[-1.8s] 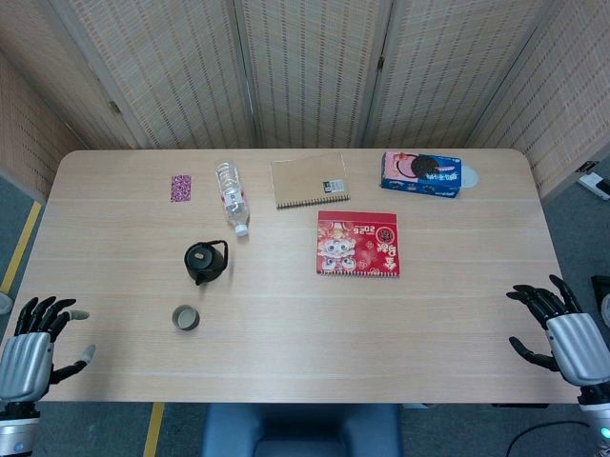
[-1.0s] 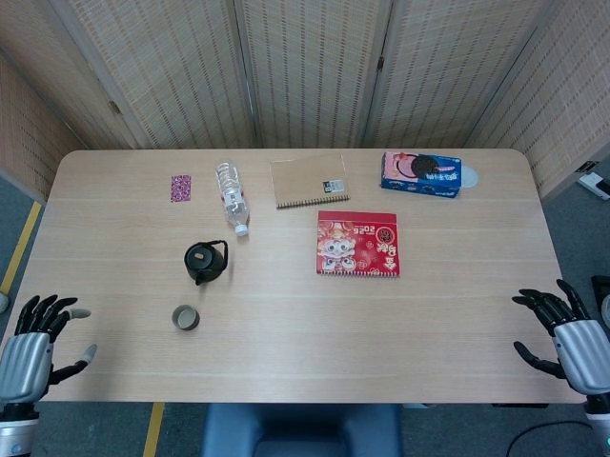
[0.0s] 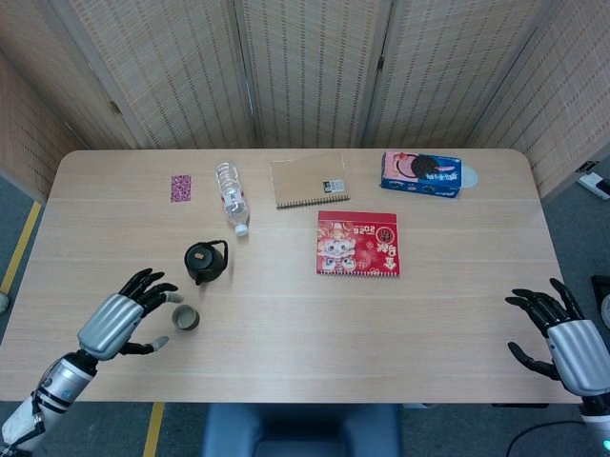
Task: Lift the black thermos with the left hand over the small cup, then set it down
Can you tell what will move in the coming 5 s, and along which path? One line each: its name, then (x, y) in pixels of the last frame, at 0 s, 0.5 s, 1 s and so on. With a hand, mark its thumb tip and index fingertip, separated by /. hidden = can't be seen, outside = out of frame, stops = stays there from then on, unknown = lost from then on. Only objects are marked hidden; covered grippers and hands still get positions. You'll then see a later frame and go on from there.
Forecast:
left robot hand: (167, 338)/(182, 299) (203, 335)/(229, 291) (219, 327)/(246, 282) (235, 315)/(259, 278) (241, 303)/(257, 268) (230, 287)/(239, 250) (213, 279)/(219, 242) (210, 275)/(209, 241) (201, 264)/(193, 238) (190, 249)/(174, 236) (191, 261)/(176, 254)

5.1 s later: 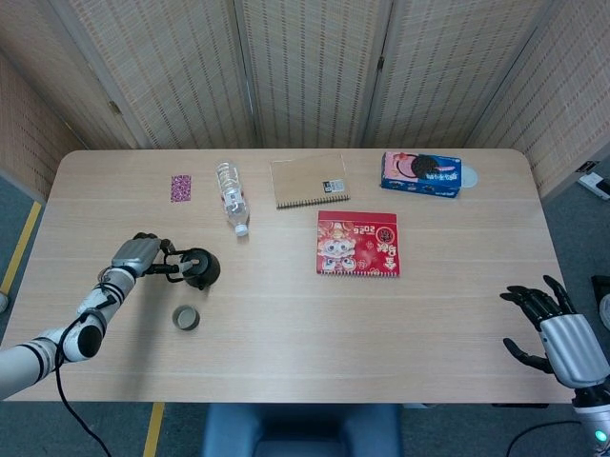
black teapot-shaped thermos: (197, 268) (207, 276) (208, 276) (207, 276) (209, 274) (214, 268) (215, 267) (215, 267) (215, 267) (214, 273) (214, 273)
left robot hand: (192, 265)/(177, 258) (198, 284)/(181, 269) (178, 299)/(191, 257) (175, 302)/(190, 260) (182, 295)/(198, 254) (184, 291)/(198, 250) (187, 305)/(205, 264) (189, 311)/(208, 274) (189, 311)/(207, 276) (193, 313)/(211, 282) (193, 313)/(207, 283)

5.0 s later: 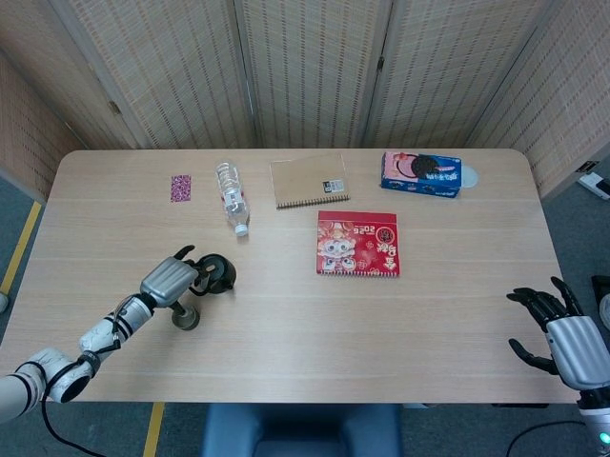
left robot hand: (193, 313)/(207, 283) (193, 316)/(205, 285) (194, 317)/(203, 287) (208, 321)/(202, 288) (210, 322)/(200, 289) (209, 323)/(199, 290) (213, 318)/(203, 287) (223, 311)/(208, 280) (234, 299)/(213, 272) (234, 289)/(212, 268) (226, 271)/(203, 261)

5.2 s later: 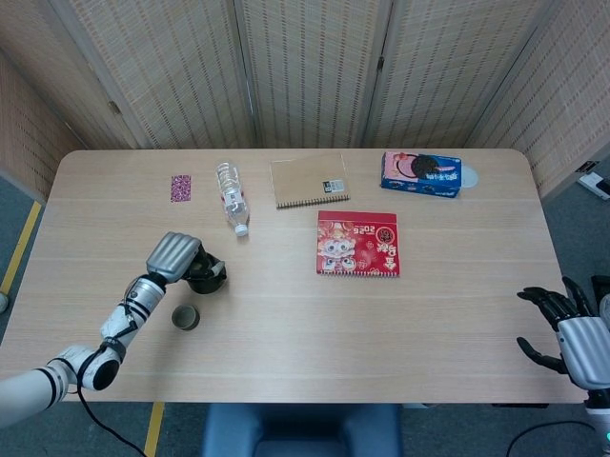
black teapot-shaped thermos: (205, 271) (190, 270) (180, 274) (181, 280) (179, 287) (171, 292) (161, 292) (154, 292) (151, 294) stops
left robot hand: (223, 264)/(199, 259) (204, 258)/(184, 258) (193, 263)/(174, 262) (192, 272)/(174, 268) (189, 281)/(171, 276) (183, 288)/(165, 281) (175, 290)/(157, 282) (172, 292)/(153, 284) (171, 294)/(150, 286) stops
right robot hand: (518, 338)/(517, 293) (513, 333)/(511, 288) (510, 330)/(508, 285) (511, 329)/(508, 284) (511, 326)/(508, 280) (510, 323)/(508, 277) (509, 325)/(507, 279) (508, 328)/(504, 282) (508, 330)/(504, 284) stops

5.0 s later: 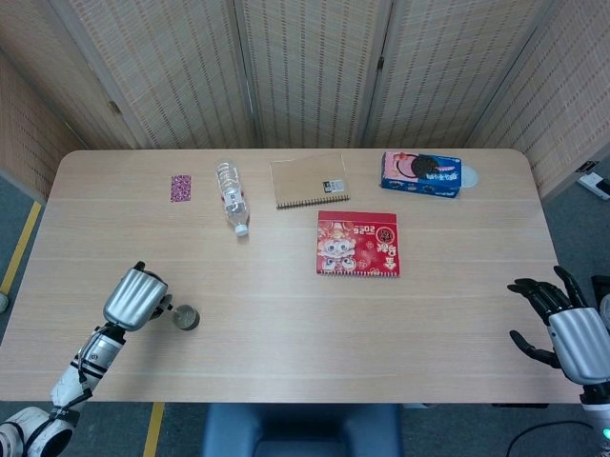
black teapot-shaped thermos: (149, 297) (148, 296) (146, 295) (144, 295) (149, 290) (158, 282) (172, 280) (177, 273) (174, 267) stops
left robot hand: (170, 297)/(149, 289) (169, 296)/(148, 288) (168, 295)/(147, 287) (166, 294)/(144, 286) (167, 287)/(145, 281) (170, 275)/(148, 273) (189, 270)/(161, 267) (193, 258)/(169, 258) (191, 255)/(167, 251) (197, 261)/(173, 250) (195, 257)/(177, 243)

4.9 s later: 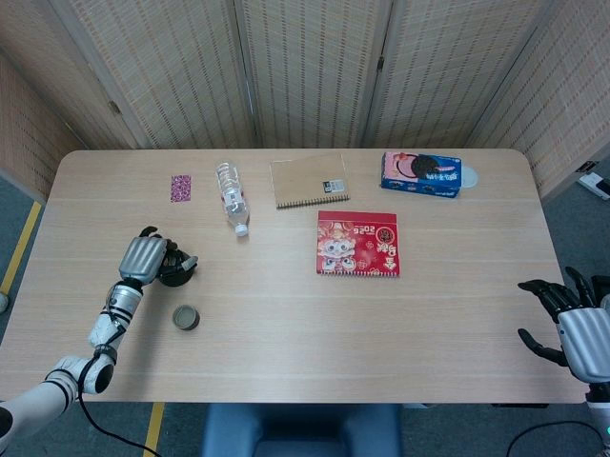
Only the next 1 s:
left robot hand: (196, 258)/(176, 248) (191, 255)/(179, 227) (175, 258)/(158, 219)

